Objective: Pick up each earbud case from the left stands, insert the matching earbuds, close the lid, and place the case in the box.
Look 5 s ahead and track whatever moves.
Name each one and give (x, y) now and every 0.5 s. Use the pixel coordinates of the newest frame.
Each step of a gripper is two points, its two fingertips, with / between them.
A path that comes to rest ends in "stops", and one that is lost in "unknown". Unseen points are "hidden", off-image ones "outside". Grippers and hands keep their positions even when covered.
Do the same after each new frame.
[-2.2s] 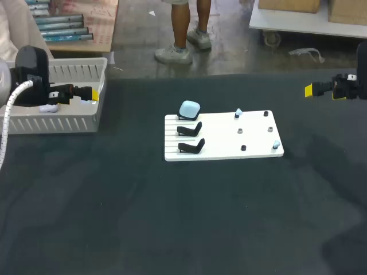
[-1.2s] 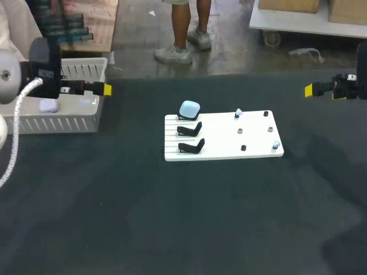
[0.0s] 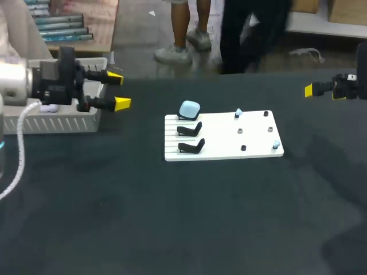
robot's left gripper: (123, 81)/(130, 102) (156, 88)/(161, 112) (169, 92)/(173, 115) (168, 92)/(173, 115) (173, 97)/(176, 120) (179, 99)/(182, 120) (185, 100)/(187, 120) (189, 104)/(190, 117) (191, 107)/(191, 117) stops

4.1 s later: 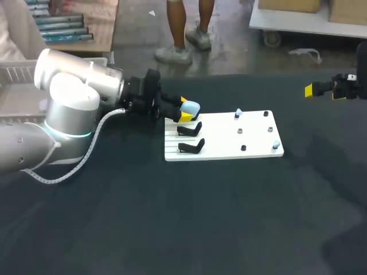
light blue earbud case: (190, 109) (190, 109) (189, 108) (189, 108) (191, 97) (203, 88) (215, 87) (217, 87) (214, 85) (209, 84) (203, 84)
robot's left gripper: (191, 107)/(191, 117) (191, 108)/(191, 116) (191, 109)/(191, 115) (191, 109)/(191, 114) (191, 98)/(191, 103) (204, 87)/(205, 93) (218, 87)/(219, 94) (223, 92)/(223, 98) (223, 91)/(223, 97) (211, 85)/(211, 92) (207, 86)/(208, 92)
robot's right gripper: (308, 94)/(334, 96) (308, 94)/(334, 96) (308, 94)/(334, 96) (308, 94)/(334, 96) (308, 94)/(334, 96) (281, 99)/(306, 99) (246, 101)/(271, 99) (233, 97)/(255, 95) (235, 90)/(256, 88) (261, 103)/(284, 99) (274, 121)/(301, 116)

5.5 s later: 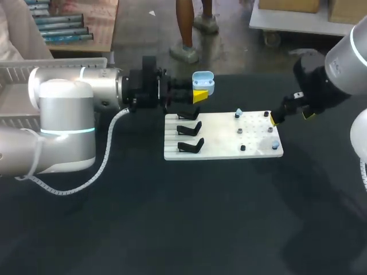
robot's right gripper: (275, 123)/(305, 116) (274, 125)/(305, 116) (272, 141)/(303, 129) (268, 152)/(297, 136) (265, 154)/(292, 139) (268, 152)/(288, 141) (271, 150)/(285, 144) (271, 150)/(284, 144) (271, 149)/(283, 144) (273, 149)/(282, 145) (275, 146)/(280, 144)

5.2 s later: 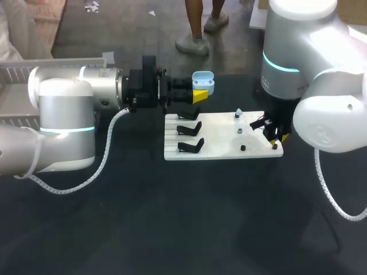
light blue earbud: (277, 139) (272, 124) (269, 116) (267, 113) (258, 108) (254, 108) (232, 89) (216, 75) (210, 75) stops
robot's right gripper: (274, 142)/(279, 140) (266, 124)/(273, 121) (267, 121)/(273, 119) (265, 116)/(272, 115) (252, 109)/(259, 111) (254, 111)/(260, 115) (227, 88)/(233, 91) (213, 76)/(220, 78) (207, 75)/(213, 77) (206, 77)/(212, 79) (205, 78)/(212, 79)

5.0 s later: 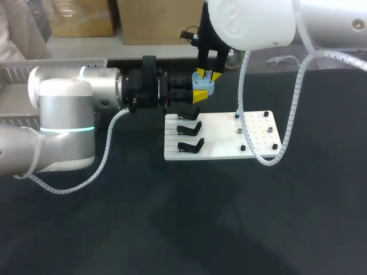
robot's right gripper: (205, 78)/(212, 79) (206, 79)/(212, 80) (206, 79)/(213, 80) (207, 80)/(213, 82) (206, 83)/(213, 84) (201, 80)/(215, 83) (212, 78)/(233, 83) (235, 83)/(256, 90) (239, 89)/(261, 98) (236, 102)/(253, 109) (235, 109)/(250, 115)

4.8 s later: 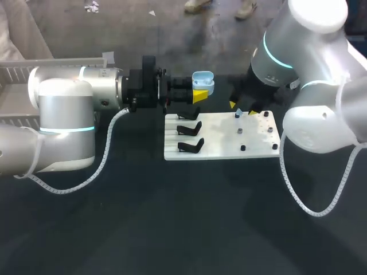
light blue earbud: (239, 113) (239, 113) (239, 113) (239, 113) (239, 113) (239, 113) (239, 113) (240, 109) (242, 104) (243, 99) (231, 86)
robot's right gripper: (235, 106)/(250, 113) (232, 110)/(251, 118) (231, 111)/(247, 118) (232, 110)/(246, 116) (233, 111)/(245, 117) (234, 112)/(244, 117) (235, 113)/(244, 117) (237, 114)/(242, 117) (238, 108)/(244, 109) (240, 99)/(247, 101) (231, 87)/(238, 87)

